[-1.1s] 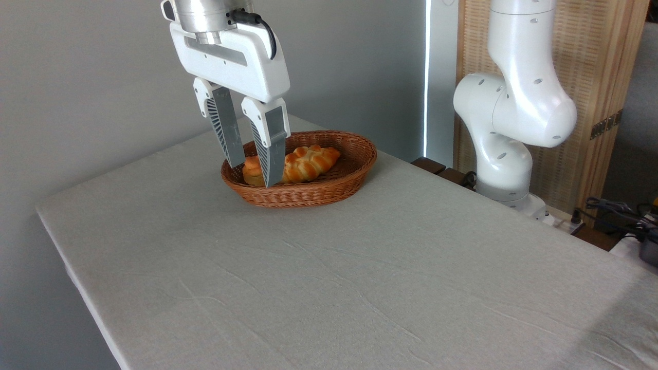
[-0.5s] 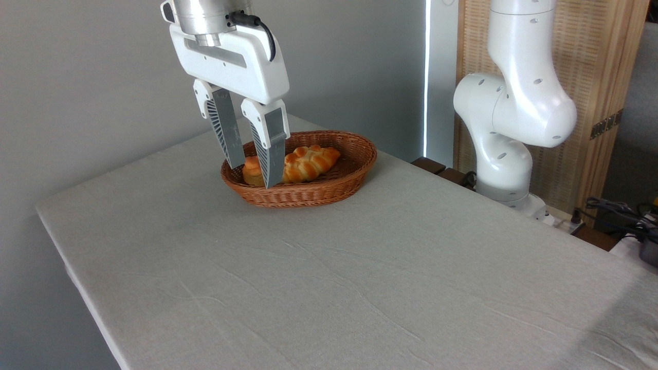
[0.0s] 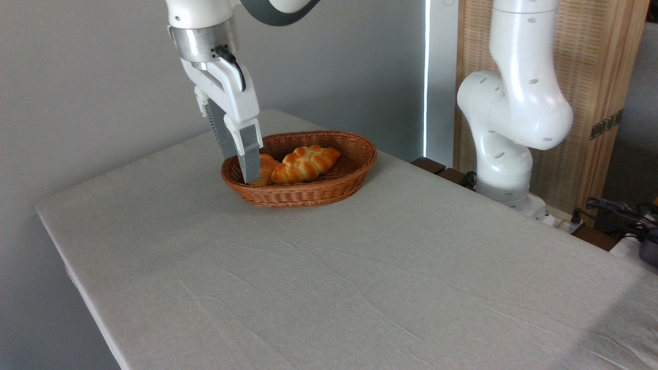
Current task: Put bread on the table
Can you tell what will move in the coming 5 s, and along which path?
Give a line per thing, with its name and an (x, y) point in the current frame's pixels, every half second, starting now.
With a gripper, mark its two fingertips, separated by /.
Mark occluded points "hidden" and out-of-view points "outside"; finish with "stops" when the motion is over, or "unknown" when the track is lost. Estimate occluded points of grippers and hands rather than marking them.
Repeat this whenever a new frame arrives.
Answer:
braided bread loaf: (305, 164) (305, 164) (305, 165) (305, 167) (307, 168) (307, 169) (308, 164) (297, 152) (264, 163) (230, 206) (206, 248)
robot gripper: (228, 159)/(251, 183) (264, 144)/(287, 163) (281, 148)/(306, 165) (291, 157)/(317, 174) (294, 162)/(319, 179) (298, 166)/(314, 177) (299, 159)/(311, 168) (289, 145)/(299, 153) (257, 153)/(268, 162) (219, 186)/(232, 199) (190, 209)/(209, 228)

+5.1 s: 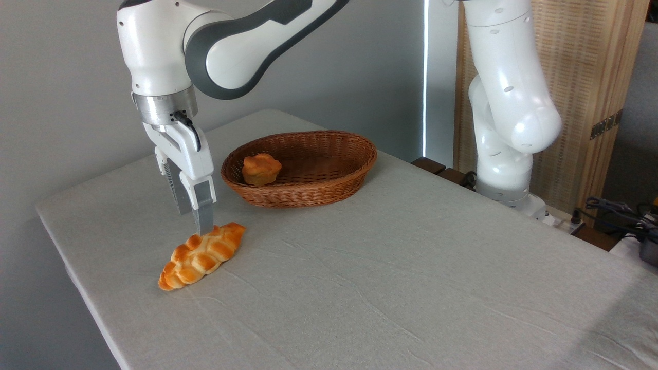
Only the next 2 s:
robot gripper: (184, 214)/(205, 234) (194, 187)/(222, 209) (206, 171)/(238, 193) (219, 168)/(253, 190) (232, 165)/(268, 187)

